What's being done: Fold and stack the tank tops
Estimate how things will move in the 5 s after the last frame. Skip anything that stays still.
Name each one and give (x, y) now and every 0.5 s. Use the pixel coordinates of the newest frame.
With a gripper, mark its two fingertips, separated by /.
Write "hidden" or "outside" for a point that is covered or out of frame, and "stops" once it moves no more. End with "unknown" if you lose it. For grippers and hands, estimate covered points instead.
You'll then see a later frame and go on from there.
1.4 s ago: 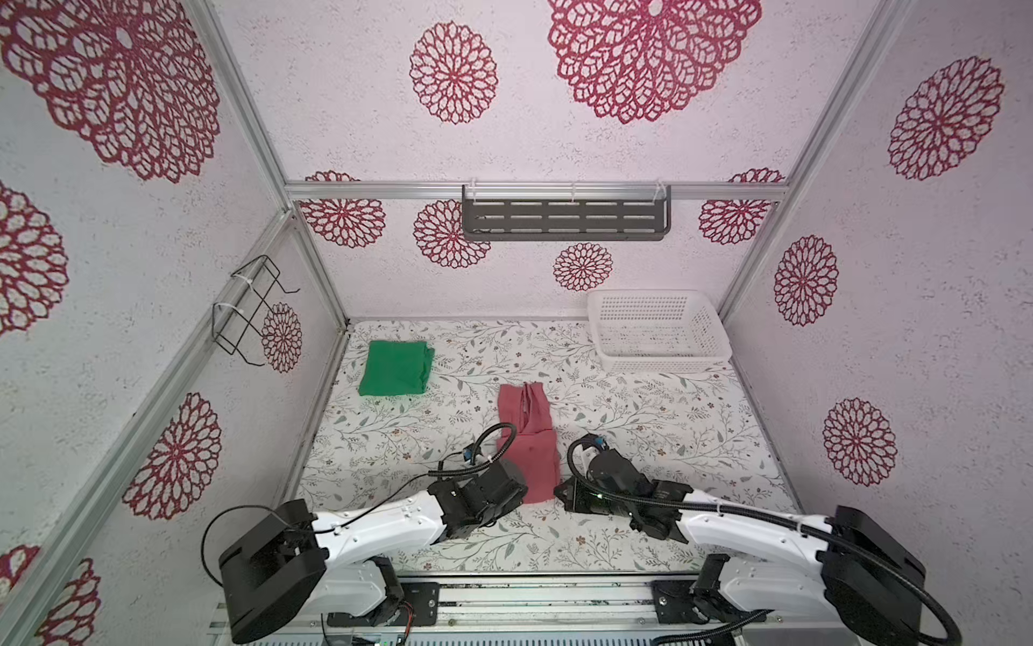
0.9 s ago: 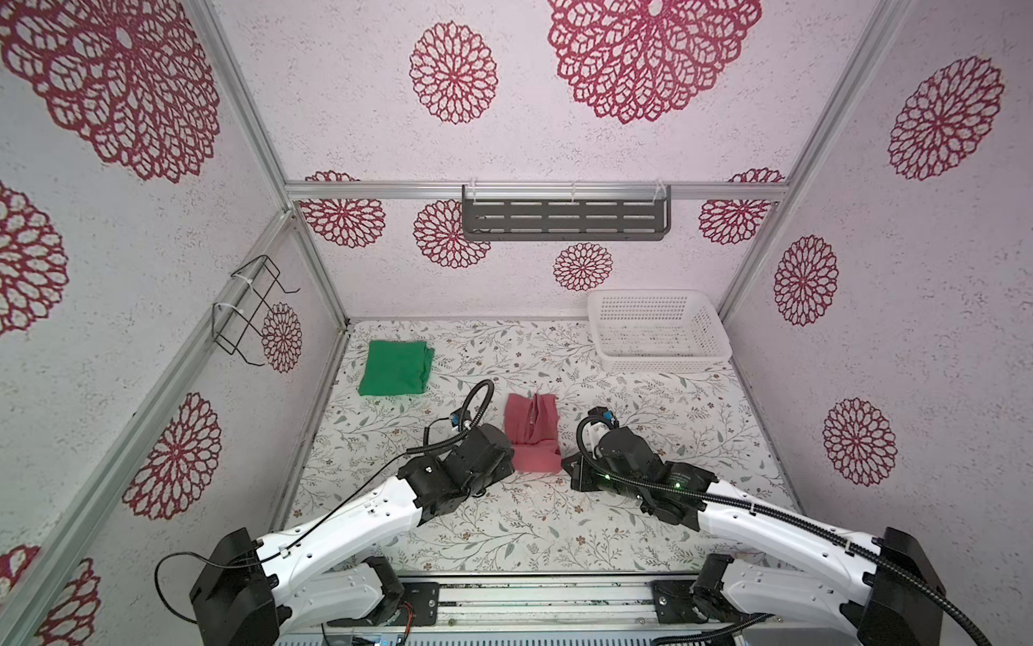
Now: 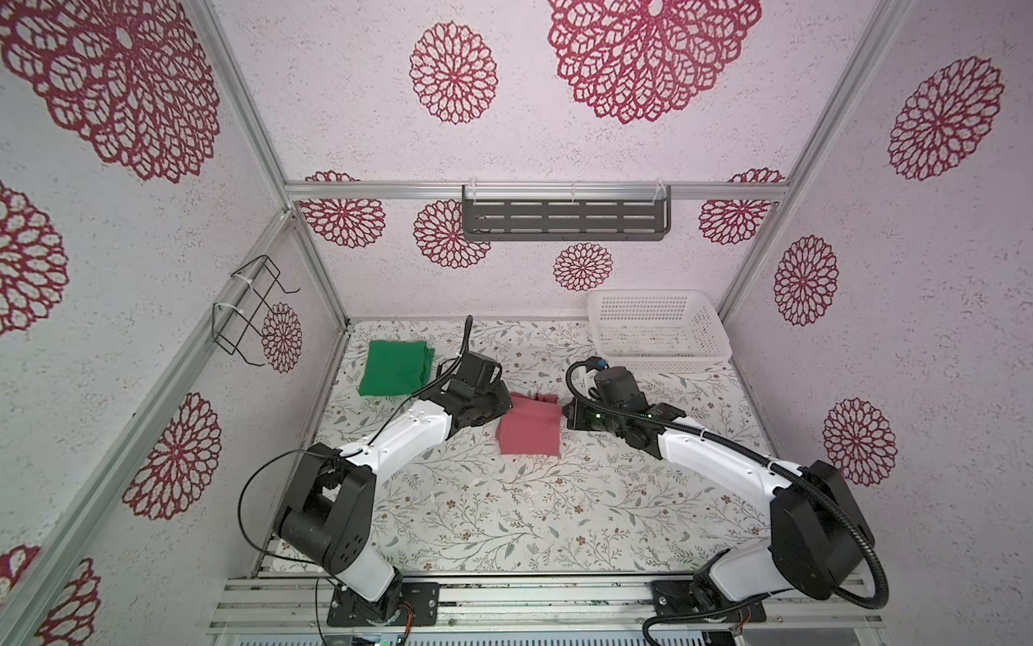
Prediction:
left gripper: (508, 407)/(512, 402) (507, 393)/(510, 386) (505, 378)/(508, 370) (517, 389)/(522, 379) (508, 404)/(515, 394) (507, 416)/(514, 406) (507, 432)/(513, 421) (505, 447)/(514, 432) (502, 436)/(509, 423) (529, 441)/(537, 430) (527, 447)/(535, 437)
right gripper: (562, 413)/(563, 407) (560, 402)/(562, 395) (559, 391)/(561, 382) (547, 397)/(550, 388) (555, 404)/(557, 396) (545, 417)/(548, 409) (542, 425)/(545, 416) (555, 434)/(558, 424) (558, 426)/(561, 416) (546, 413)/(547, 405) (550, 407)/(552, 401)

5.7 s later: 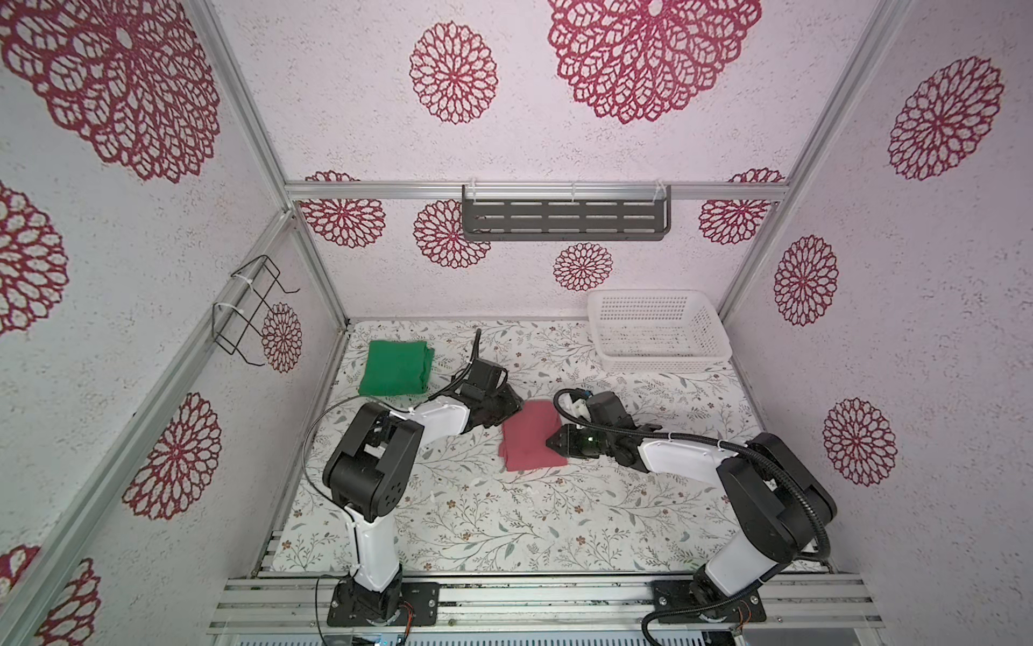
red tank top: (533, 434) (533, 433) (533, 433) (533, 433) (537, 431) (535, 425) (513, 394) (454, 370) (419, 361) (415, 356) (410, 361)
left gripper: (515, 413)/(523, 404) (518, 405)/(526, 394) (500, 439)/(507, 428) (508, 439)/(520, 426) (516, 438)/(529, 427) (512, 435)/(520, 426) (491, 399)/(497, 391) (436, 380)/(442, 371) (398, 369)/(403, 362) (394, 362)/(399, 356) (389, 366)/(394, 360)
right gripper: (546, 446)/(550, 438) (550, 441)/(555, 433) (558, 425)/(563, 415) (553, 435)/(557, 426) (546, 430)/(549, 424) (543, 429)/(546, 422) (521, 399)/(523, 392) (462, 373)/(463, 367) (428, 370)/(430, 365) (428, 365)/(431, 359) (435, 365)/(438, 357)

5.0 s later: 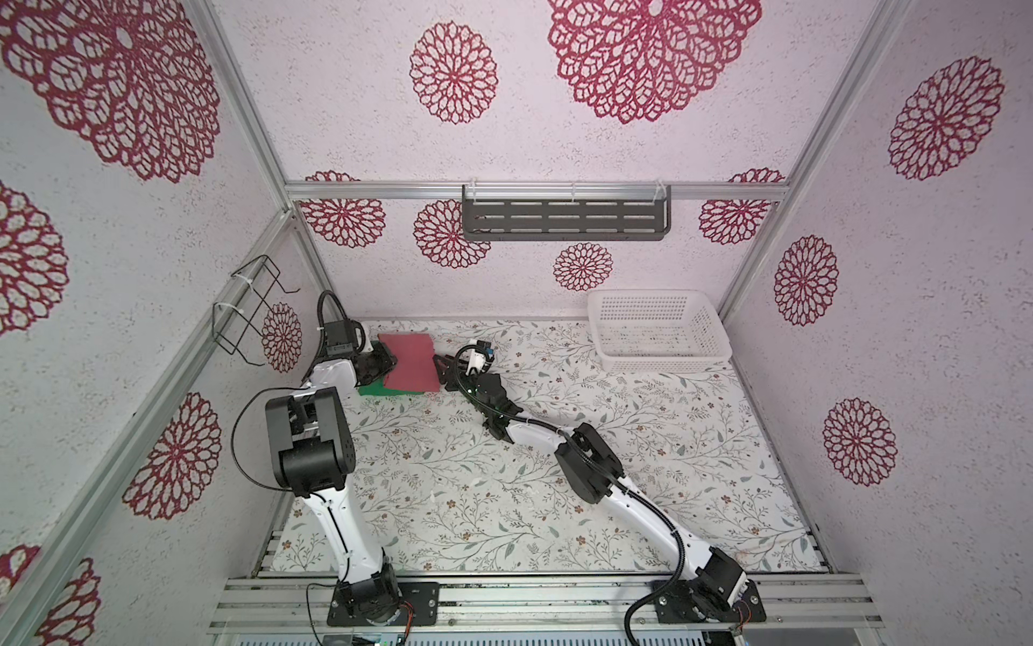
left gripper: (389, 367)/(394, 360) (387, 342)/(392, 336) (379, 362)/(386, 354) (367, 367)/(378, 354) (394, 369)/(404, 357) (430, 371)/(438, 362) (450, 366)/(457, 360) (444, 351)/(452, 349) (435, 341)/(445, 338) stops
right gripper: (436, 365)/(439, 357) (473, 378)/(471, 362) (497, 380)/(494, 362) (507, 380)/(501, 362) (520, 389)/(514, 373) (534, 401)/(530, 386) (543, 409)/(539, 394) (544, 410)/(539, 395) (544, 411)/(539, 396) (554, 411)/(549, 395) (609, 417)/(606, 398)

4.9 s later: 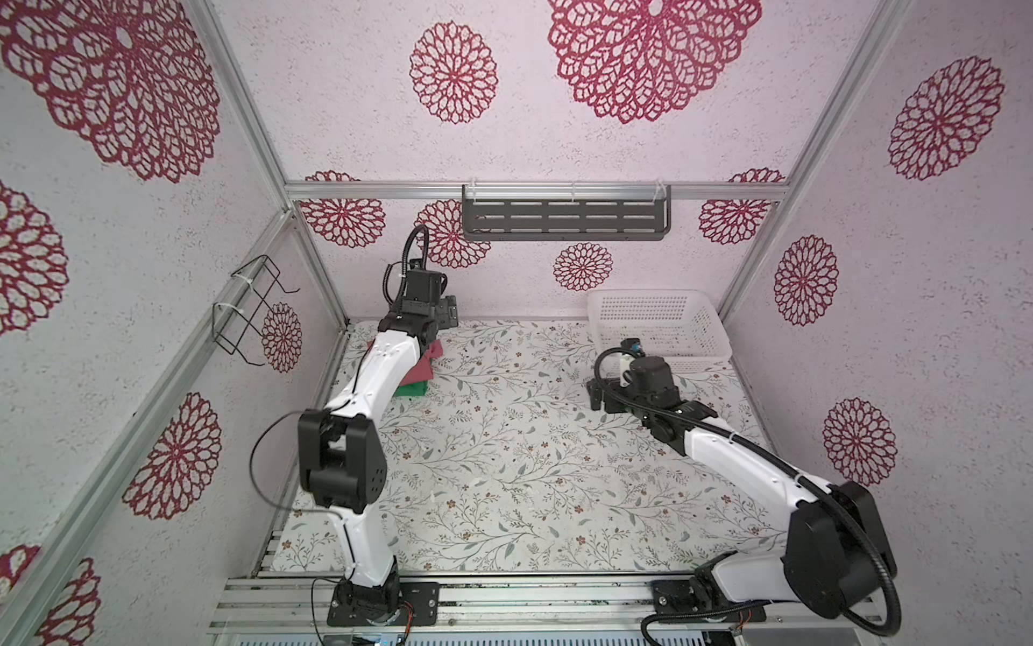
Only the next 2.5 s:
left gripper: (444, 329)/(455, 326) (390, 383)/(418, 383) (369, 400)/(408, 398) (360, 397)/(399, 396) stops
right gripper: (592, 407)/(589, 388) (646, 434)/(647, 416) (655, 428)/(661, 408) (663, 428)/(671, 407) stops

